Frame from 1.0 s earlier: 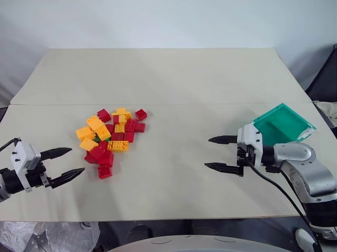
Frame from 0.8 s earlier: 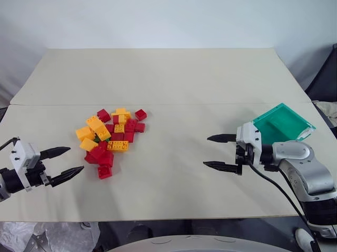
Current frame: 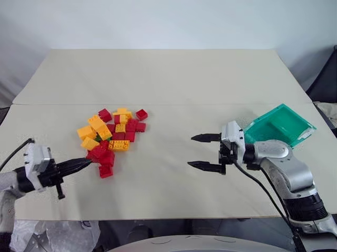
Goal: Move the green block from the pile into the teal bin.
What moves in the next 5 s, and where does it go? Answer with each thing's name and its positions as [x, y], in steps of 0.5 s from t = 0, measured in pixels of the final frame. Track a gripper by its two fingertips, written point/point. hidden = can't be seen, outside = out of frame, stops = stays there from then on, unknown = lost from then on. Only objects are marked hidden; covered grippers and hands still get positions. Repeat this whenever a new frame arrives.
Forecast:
green block: [102, 138] [102, 136] [103, 137] [100, 137] [100, 137] [100, 137] [102, 135] [106, 133] [114, 117] [177, 136] [173, 139]
long yellow brick: [119, 145] [117, 146] [121, 147] [134, 146] [134, 146] [134, 146] [136, 146] [140, 144] stops
small yellow block: [90, 144] [90, 143] [95, 144] [110, 154] [110, 154] [110, 154] [112, 153] [116, 151] stops
left gripper: [90, 159]/[93, 161] [106, 128]/[106, 130] [109, 127]/[110, 129] [107, 131]/[108, 134] [90, 127]/[100, 137] [84, 124]/[101, 140] [99, 130]/[111, 143] [111, 129]/[119, 139] [117, 112]/[127, 124] [182, 127]/[190, 140] [148, 121]/[156, 137]
right gripper: [191, 139]/[187, 163] [189, 141]/[182, 165] [189, 138]/[182, 161] [188, 133]/[181, 156] [187, 131]/[180, 154] [185, 129]/[179, 152] [186, 131]/[179, 154] [186, 130]/[179, 153] [192, 128]/[183, 151] [219, 123]/[206, 143] [236, 131]/[223, 152]

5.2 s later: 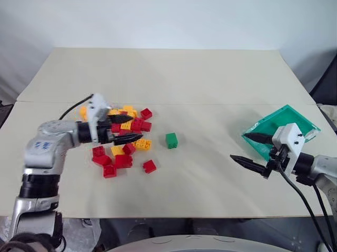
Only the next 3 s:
green block: [172, 140] [168, 141] [166, 141] [179, 133] [208, 129] [240, 130] [273, 132]
long yellow brick: [141, 144] [137, 145] stops
small yellow block: [117, 151] [114, 153] [111, 154] stops
left gripper: [134, 118]/[143, 135] [102, 127]/[111, 152] [95, 130]/[104, 158] [109, 128]/[119, 154] [120, 122]/[131, 146] [124, 114]/[135, 136] [127, 106]/[139, 125]
right gripper: [243, 135]/[230, 155] [200, 133]/[187, 150] [174, 136]/[160, 147] [183, 132]/[173, 140] [208, 124]/[198, 134] [233, 119]/[219, 133] [258, 114]/[241, 133]

